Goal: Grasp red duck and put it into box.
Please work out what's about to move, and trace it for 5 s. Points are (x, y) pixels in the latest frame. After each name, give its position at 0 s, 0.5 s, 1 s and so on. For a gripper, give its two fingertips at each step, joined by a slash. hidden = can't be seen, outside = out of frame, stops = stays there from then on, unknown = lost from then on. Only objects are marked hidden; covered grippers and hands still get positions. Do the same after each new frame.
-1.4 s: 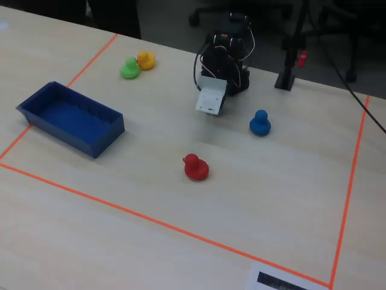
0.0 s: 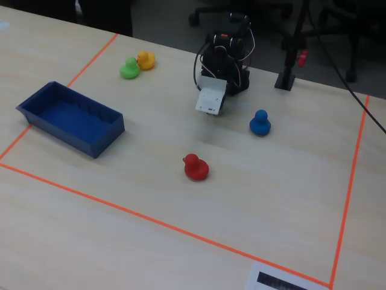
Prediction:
red duck: (196, 167) (196, 167) (196, 167) (196, 167) (196, 167) (196, 167) (194, 168) (188, 158) (136, 136) (89, 117) (79, 120)
gripper: (210, 115)/(211, 116) (210, 115)/(211, 116) (210, 115)/(211, 116) (208, 119)/(208, 119) (198, 128)/(213, 131) (187, 156)/(209, 160) (175, 166)/(195, 172) (178, 160)/(181, 161) (148, 149)/(152, 150) (76, 107)/(78, 109) (70, 113)/(71, 117)

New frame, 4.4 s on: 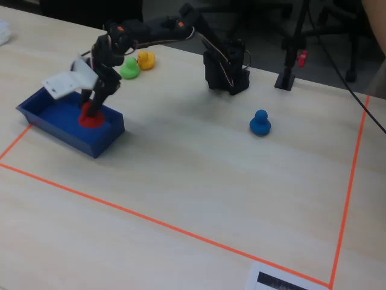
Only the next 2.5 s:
red duck: (91, 116) (78, 119) (79, 124) stops
gripper: (85, 113)/(88, 115) (70, 113)/(71, 115) (66, 110)/(69, 119) (152, 92)/(152, 92) (207, 115)/(207, 115) (208, 115)/(208, 115)

